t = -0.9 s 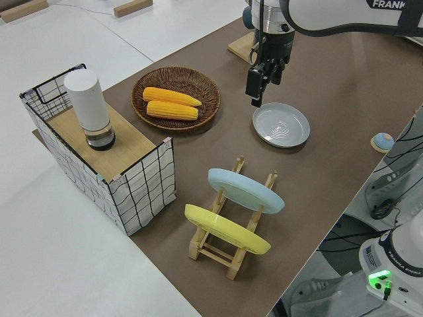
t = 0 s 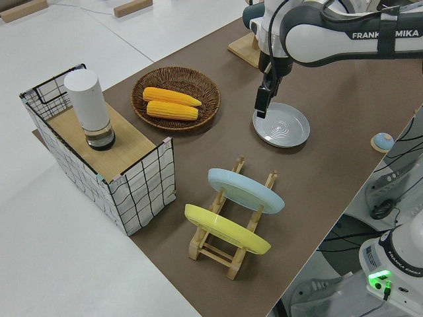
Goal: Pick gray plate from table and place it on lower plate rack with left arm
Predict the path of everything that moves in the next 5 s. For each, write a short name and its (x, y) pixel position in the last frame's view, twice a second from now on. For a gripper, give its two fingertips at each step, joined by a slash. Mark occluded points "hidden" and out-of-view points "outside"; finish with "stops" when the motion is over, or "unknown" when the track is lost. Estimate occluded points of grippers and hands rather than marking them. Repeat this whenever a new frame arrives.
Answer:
gray plate: (281, 125) (281, 125) (281, 125) (280, 125) (279, 125) (278, 124) (274, 131) (271, 138) (266, 146) (262, 155) (260, 159)
black robot gripper: (260, 117)/(273, 95) (269, 136)/(278, 113) (276, 152)/(282, 130) (275, 150)/(279, 137) (274, 148)/(276, 142) (273, 143)/(275, 140) (269, 140)/(270, 136) (264, 138)/(266, 133) (261, 142)/(263, 137) (258, 145)/(260, 140) (261, 138)/(264, 128)

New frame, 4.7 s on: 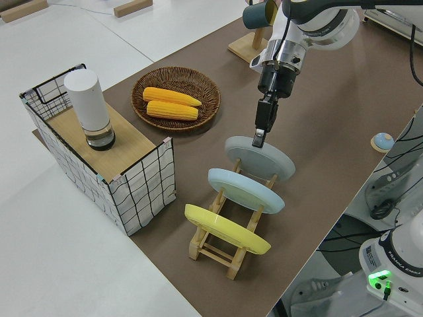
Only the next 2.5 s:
black robot gripper: (257, 147)/(259, 142) (264, 130)/(268, 116) (271, 113)/(276, 89) (270, 101)/(280, 78) (269, 90)/(283, 67) (268, 79)/(287, 56)

